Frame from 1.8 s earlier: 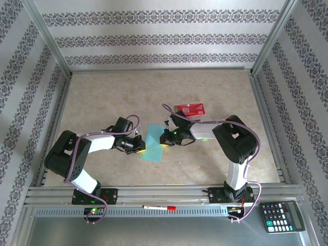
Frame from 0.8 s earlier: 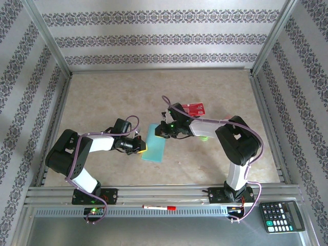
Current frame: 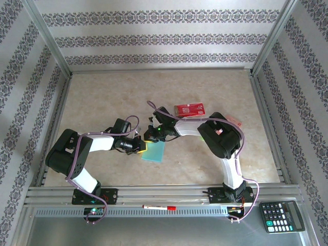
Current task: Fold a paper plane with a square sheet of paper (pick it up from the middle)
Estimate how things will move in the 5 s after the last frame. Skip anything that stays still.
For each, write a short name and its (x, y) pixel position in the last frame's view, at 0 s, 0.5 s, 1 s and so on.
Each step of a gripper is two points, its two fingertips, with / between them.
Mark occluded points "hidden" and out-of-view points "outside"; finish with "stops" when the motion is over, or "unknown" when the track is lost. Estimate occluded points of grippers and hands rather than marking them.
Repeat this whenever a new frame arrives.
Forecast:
robot's left gripper: (146, 150)/(146, 150) (146, 150)/(146, 150) (146, 150)/(146, 150) (146, 150)/(146, 150) (146, 150)/(146, 150) (146, 151)/(146, 151) (146, 151)/(146, 151) (146, 150)/(146, 150) (146, 150)/(146, 150) (143, 150)/(146, 148) (148, 135)/(148, 135)
robot's right gripper: (145, 140)/(145, 140) (146, 139)/(146, 139) (147, 134)/(147, 134) (148, 131)/(148, 131) (149, 128)/(149, 128) (151, 124)/(151, 124) (160, 114)/(160, 114) (153, 129)/(153, 129) (148, 129)/(148, 129) stops

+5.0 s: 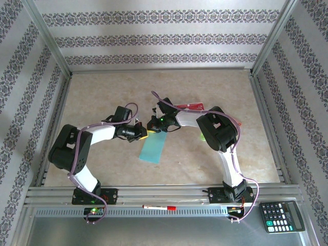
robot's left gripper: (148, 135)/(148, 135) (149, 137)/(149, 137) (148, 141)/(148, 141) (146, 148)/(146, 148) (145, 155)/(145, 155) (141, 163)/(141, 163) (141, 146)/(144, 145) (151, 142)/(154, 142) (154, 138)/(154, 138) stops
robot's right gripper: (148, 130)/(148, 130) (148, 130)/(148, 130) (148, 130)/(148, 130) (148, 130)/(148, 130) (148, 130)/(148, 130) (148, 130)/(148, 130) (150, 136)/(150, 136) (169, 137)/(172, 138) (170, 147)/(175, 148) (170, 146)/(174, 147) (169, 153)/(173, 154)

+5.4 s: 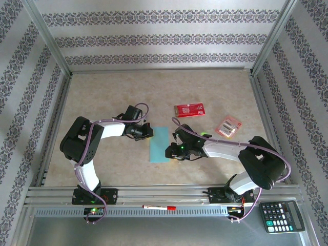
robot's right gripper: (166, 156)/(170, 157) (165, 157)/(169, 158) (162, 155)/(166, 156) (161, 154)/(166, 155) (161, 151)/(165, 153) (161, 152)/(165, 154) (160, 151)/(164, 153) (161, 152)/(166, 153) (161, 151)/(166, 152) (161, 144)/(166, 145) (164, 143)/(167, 144)

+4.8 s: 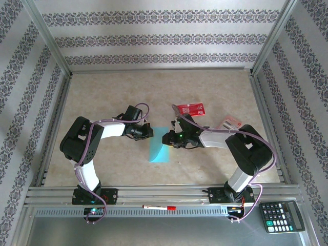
light blue paper sheet: (159, 145) (159, 145) (159, 145) (160, 145) (162, 144) (163, 145) (163, 145) (163, 146) (163, 146) stops
robot's left gripper: (153, 136)/(153, 136) (153, 136)/(153, 136) (153, 136)/(153, 136) (148, 136)/(154, 135) (160, 151)/(167, 158) (165, 152)/(172, 161) (166, 155)/(168, 157) (165, 155)/(165, 155) (166, 155)/(166, 155) (167, 157)/(167, 157) (166, 152)/(166, 152)
robot's right gripper: (162, 142)/(165, 144) (165, 144)/(168, 146) (164, 143)/(165, 143) (165, 143)/(165, 143) (168, 142)/(168, 142) (168, 143)/(168, 143) (168, 142)/(168, 142) (168, 142)/(170, 144) (171, 133)/(174, 136) (165, 130)/(168, 132) (166, 134)/(168, 135)

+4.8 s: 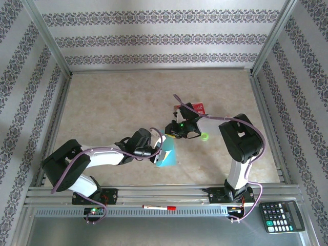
robot's left gripper: (166, 155)/(166, 155) (164, 151)/(164, 151) (161, 151)/(161, 151) stops

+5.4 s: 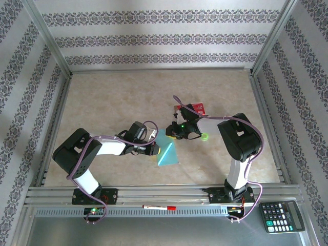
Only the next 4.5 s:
robot's right gripper: (166, 135)/(169, 136) (166, 135)/(169, 136) (166, 135)/(168, 136) (166, 135)/(168, 136) (166, 135)/(168, 136) (166, 135)/(168, 136) (166, 135)/(168, 136) (165, 133)/(168, 135) (170, 139)/(171, 140) (162, 156)/(162, 156)

